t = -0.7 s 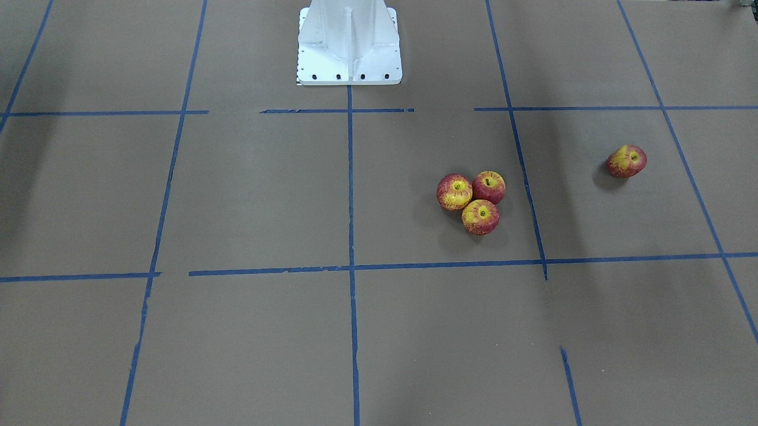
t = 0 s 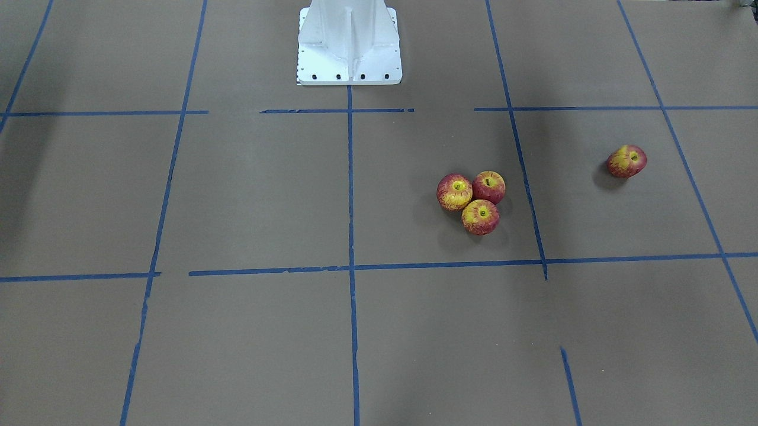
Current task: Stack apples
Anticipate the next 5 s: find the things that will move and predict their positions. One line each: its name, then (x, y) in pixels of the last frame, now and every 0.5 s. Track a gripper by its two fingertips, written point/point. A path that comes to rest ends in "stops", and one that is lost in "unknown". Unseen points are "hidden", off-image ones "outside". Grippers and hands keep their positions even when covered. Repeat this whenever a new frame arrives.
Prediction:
red-yellow apple: (627, 161) (627, 161) (627, 161) (627, 161) (627, 161) (627, 161) (625, 161) (603, 167) (581, 173) (539, 175) (499, 177)
robot's left gripper: outside outside outside (719, 161)/(682, 165) (673, 160)/(638, 164) (657, 158)/(622, 161) (642, 158)/(608, 159) (632, 159)/(606, 159) (597, 166)/(569, 167) (531, 168)/(501, 172) (505, 174)/(476, 178)

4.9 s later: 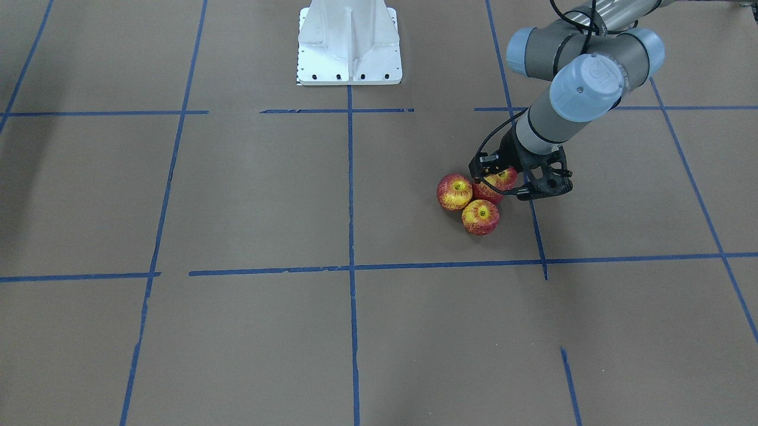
red-yellow apple: (500, 176) (493, 180) (487, 183) stops
robot's left gripper: (506, 174)/(477, 178) (501, 178)/(471, 182) (498, 182)/(469, 186) (494, 179)/(464, 183) (500, 178)/(461, 182) (528, 168)/(485, 173) (617, 166)/(570, 169) outside/(731, 162) outside outside outside

